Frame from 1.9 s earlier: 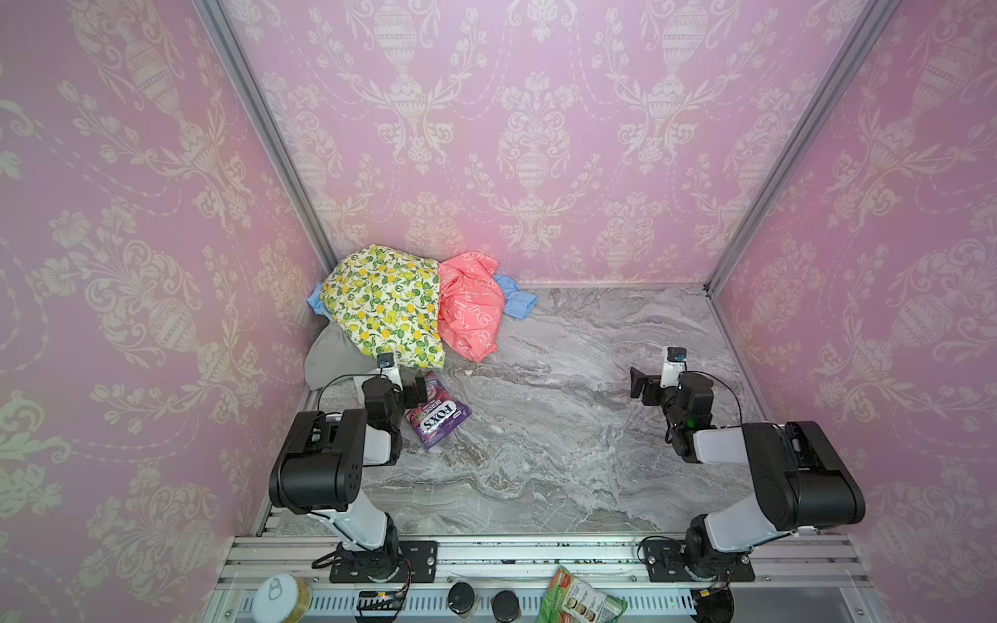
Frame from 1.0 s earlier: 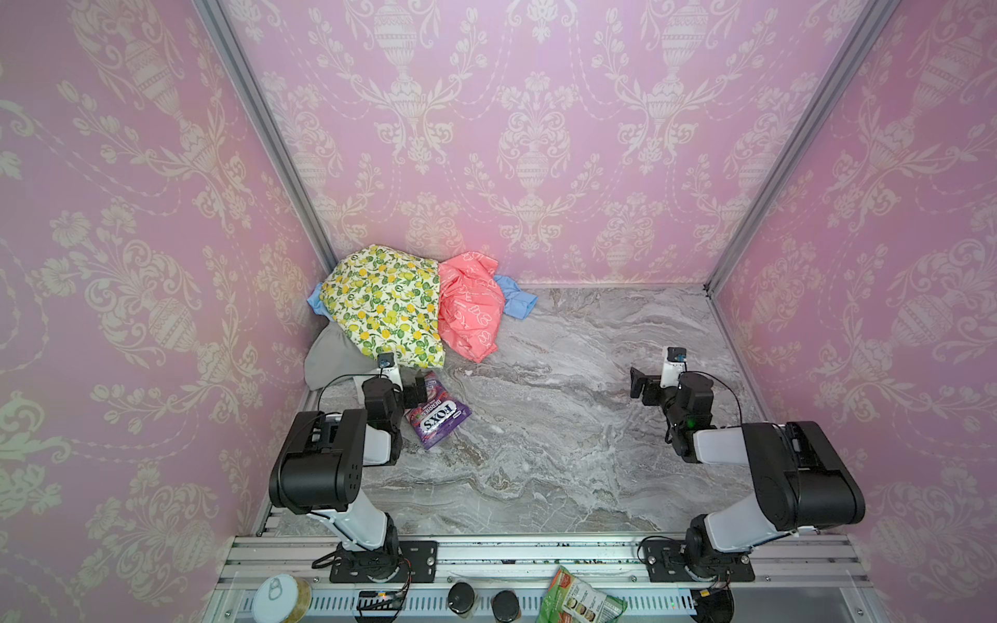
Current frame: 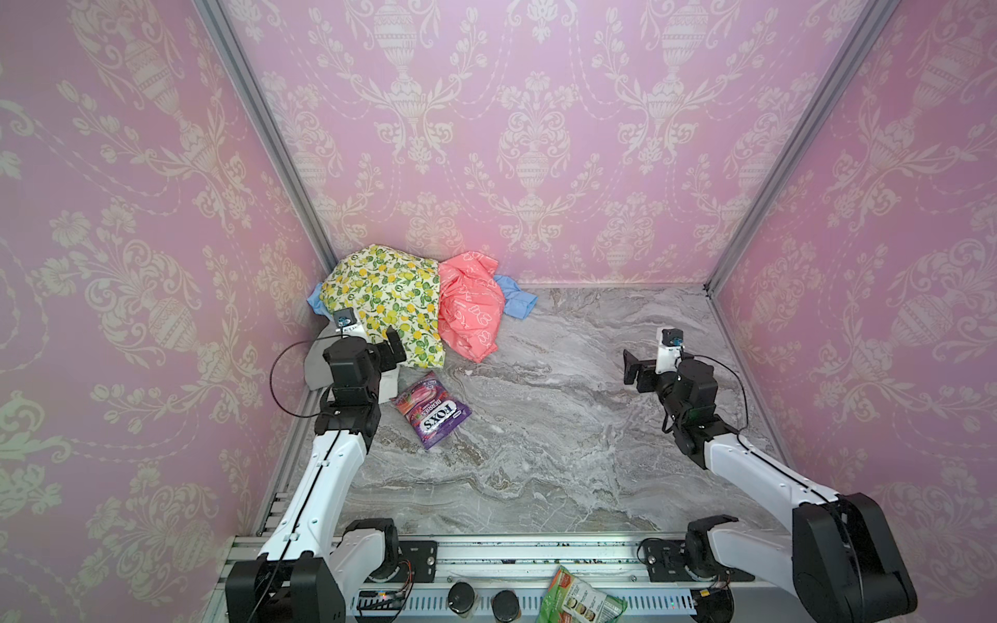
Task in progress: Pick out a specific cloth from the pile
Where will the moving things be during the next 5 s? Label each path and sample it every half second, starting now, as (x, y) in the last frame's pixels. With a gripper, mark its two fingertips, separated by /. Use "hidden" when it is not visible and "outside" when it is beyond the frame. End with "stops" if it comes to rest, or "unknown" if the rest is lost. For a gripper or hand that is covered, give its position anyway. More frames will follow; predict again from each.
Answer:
grey cloth: (341, 352) (341, 352) (341, 352) (341, 352) (344, 349) (346, 338) (343, 313) (343, 282) (359, 248) (407, 271) (425, 291)
lemon print cloth: (388, 302) (388, 302) (388, 302) (388, 302) (388, 302) (391, 301) (397, 299) (405, 299) (415, 298) stops
robot's left gripper: (348, 341)/(392, 329) (342, 366)/(373, 344) (334, 389)/(344, 363) (341, 378)/(347, 355) (351, 355)/(351, 354) (337, 327)/(338, 326) (325, 265)/(326, 264) (308, 211)/(309, 210) (312, 145)/(313, 144) (413, 189)/(414, 188) (436, 275)/(437, 275)
robot's right gripper: (624, 352)/(663, 349) (570, 328)/(603, 323) (534, 338)/(564, 331) (529, 346)/(557, 336) (526, 345)/(554, 333) (531, 345)/(560, 333) (531, 347)/(560, 335) (523, 345)/(552, 333) (501, 331)/(529, 316) (431, 313)/(458, 292) (432, 292)/(443, 289)

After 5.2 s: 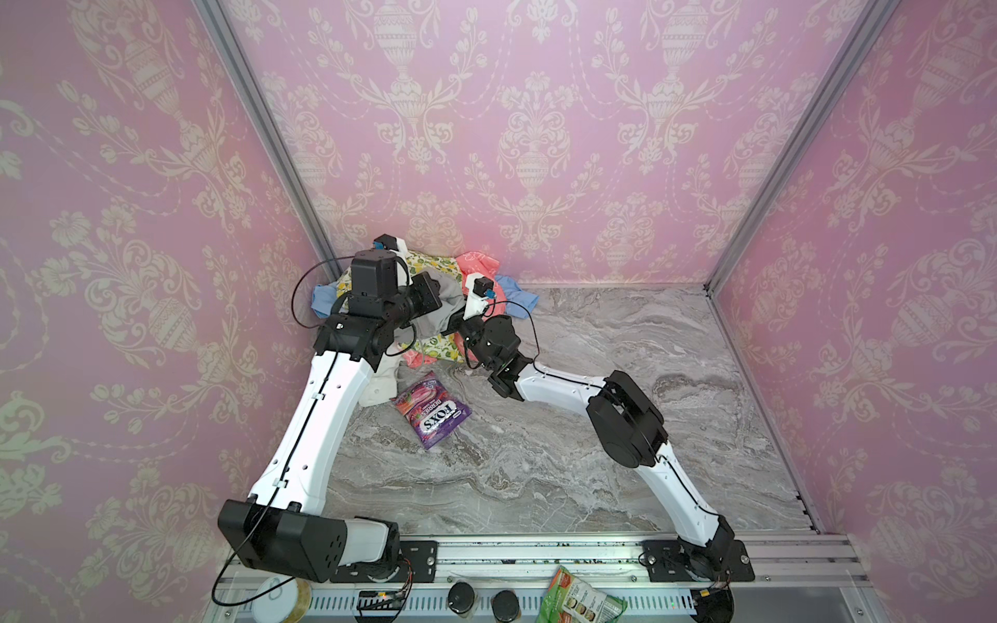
grey cloth: (428, 296) (427, 282) (428, 277) (430, 277) (428, 265) (422, 255) (413, 235) (446, 238) (488, 257) (498, 273) (493, 276)
lemon print cloth: (416, 304) (414, 301) (418, 301) (420, 301) (428, 304) (431, 304) (440, 302) (441, 299) stops
robot's left gripper: (434, 287)/(439, 285) (391, 341)/(412, 318) (412, 329)/(412, 304) (410, 288)/(405, 275) (385, 239)/(384, 237) (374, 203)/(374, 201) (373, 143)/(373, 141) (435, 158)/(436, 157) (448, 267)/(463, 260) (445, 315)/(480, 326) (469, 314)/(502, 340)
robot's right gripper: (441, 285)/(442, 284) (441, 256)/(443, 256) (432, 252)/(434, 252) (432, 255)/(434, 255) (454, 256)/(456, 256) (456, 246)/(457, 246) (452, 226)/(453, 226) (470, 208)/(472, 208) (512, 184)/(513, 184) (521, 197)/(523, 197) (527, 196)/(529, 196)

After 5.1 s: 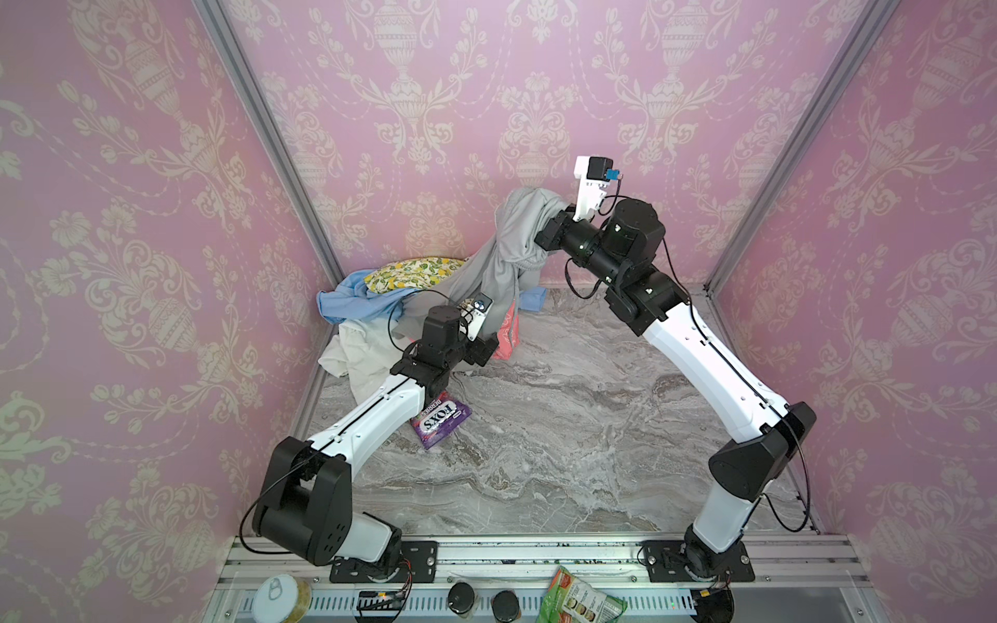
grey cloth: (492, 277) (490, 279) (480, 276) (451, 268) (448, 261) (526, 289) (620, 323) (653, 356) (640, 374) (637, 382) (635, 388)
robot's left gripper: (461, 311)/(494, 334) (430, 279)/(467, 295) (436, 250)/(438, 251) (402, 191)/(405, 192) (446, 163)/(449, 164) (577, 206)/(579, 208) (665, 262)/(667, 264) (671, 294)/(673, 296) (644, 333)/(645, 334) (630, 361)/(637, 365) (606, 369)/(631, 381)
robot's right gripper: (527, 197)/(528, 197) (525, 201)/(527, 201) (527, 218)/(528, 218) (502, 243)/(503, 243) (475, 248)/(477, 248) (520, 253)/(521, 253) (661, 287)/(663, 287) (673, 324)/(675, 325) (665, 356)/(667, 357) (656, 375)/(658, 375) (651, 375)/(658, 378)

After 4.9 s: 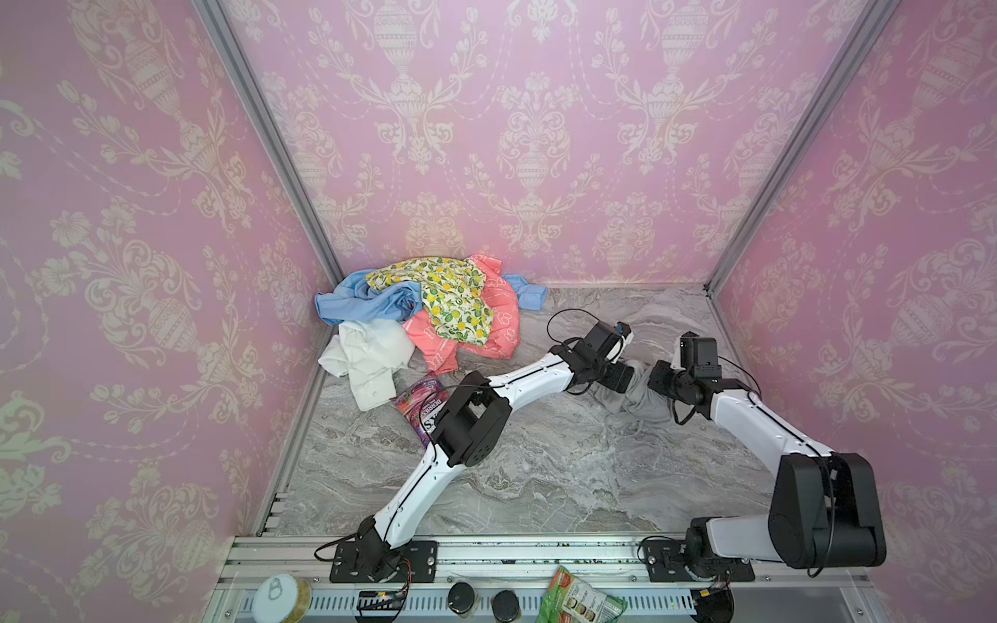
grey cloth: (634, 388) (639, 389) (637, 388) (626, 387) (629, 381) (642, 368) (643, 344) stops
robot's left gripper: (610, 368)/(634, 379) (598, 373)/(627, 388) (578, 378)/(604, 391) (542, 361)/(570, 367) (525, 360)/(554, 364) (516, 355)/(545, 356) (505, 351)/(533, 350) (499, 345)/(530, 344) (454, 350)/(492, 350) (402, 364)/(447, 363) (359, 373)/(402, 363)
robot's right gripper: (651, 376)/(658, 379) (654, 362)/(663, 366) (648, 353)/(657, 357) (604, 370)/(627, 375) (606, 367)/(633, 374) (624, 347)/(650, 355) (632, 317)/(657, 325) (643, 309)/(679, 318) (648, 296)/(685, 307) (647, 353)/(685, 361) (643, 377)/(681, 382)

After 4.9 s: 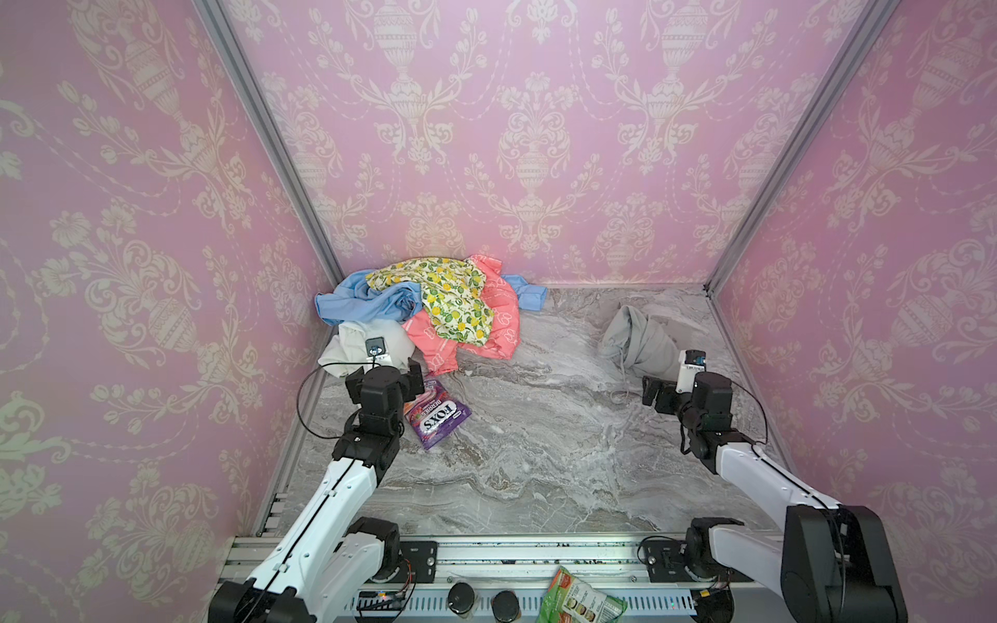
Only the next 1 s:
robot's left gripper: (365, 369)/(409, 361) (373, 390)/(411, 384) (380, 380)/(417, 375)
robot's right gripper: (644, 378)/(681, 384) (638, 373)/(675, 376) (630, 371)/(667, 370)

